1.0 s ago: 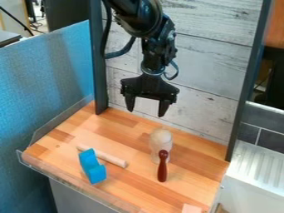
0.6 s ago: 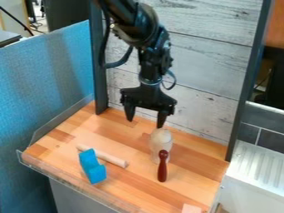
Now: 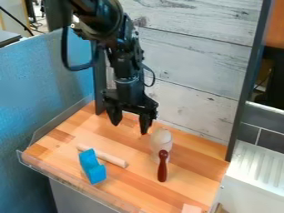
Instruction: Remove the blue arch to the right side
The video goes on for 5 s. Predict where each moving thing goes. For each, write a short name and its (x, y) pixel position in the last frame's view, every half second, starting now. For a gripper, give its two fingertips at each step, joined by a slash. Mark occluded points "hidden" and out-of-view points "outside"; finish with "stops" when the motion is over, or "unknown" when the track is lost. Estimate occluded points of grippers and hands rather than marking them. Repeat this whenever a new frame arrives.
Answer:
blue arch block: (92, 167) (92, 167) (92, 167) (92, 167) (92, 167) (92, 167) (92, 167) (92, 167) (94, 165) (96, 163) (100, 159)
black robot gripper: (116, 125)/(143, 134) (101, 135)/(127, 147) (84, 142)/(100, 160) (78, 160)/(85, 181) (85, 175)/(94, 199) (93, 168)/(105, 191) (94, 164)/(107, 187) (94, 166)/(107, 189) (96, 166)/(107, 184) (98, 166)/(106, 176) (104, 162)/(109, 167)

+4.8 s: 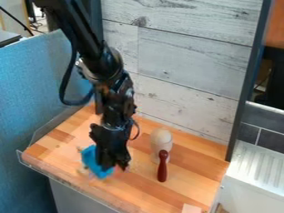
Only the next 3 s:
blue arch block: (97, 162) (106, 155) (114, 147) (123, 139) (126, 138) (127, 139) (127, 140)
wooden egg in egg cup: (161, 145) (163, 144) (165, 143) (167, 142) (168, 142) (170, 142) (171, 142)
black robot gripper: (100, 165)/(106, 171) (109, 157)/(115, 162) (118, 148)/(124, 152) (128, 139)/(134, 142) (123, 131)/(134, 136) (114, 124)/(132, 131) (109, 120)/(131, 127)

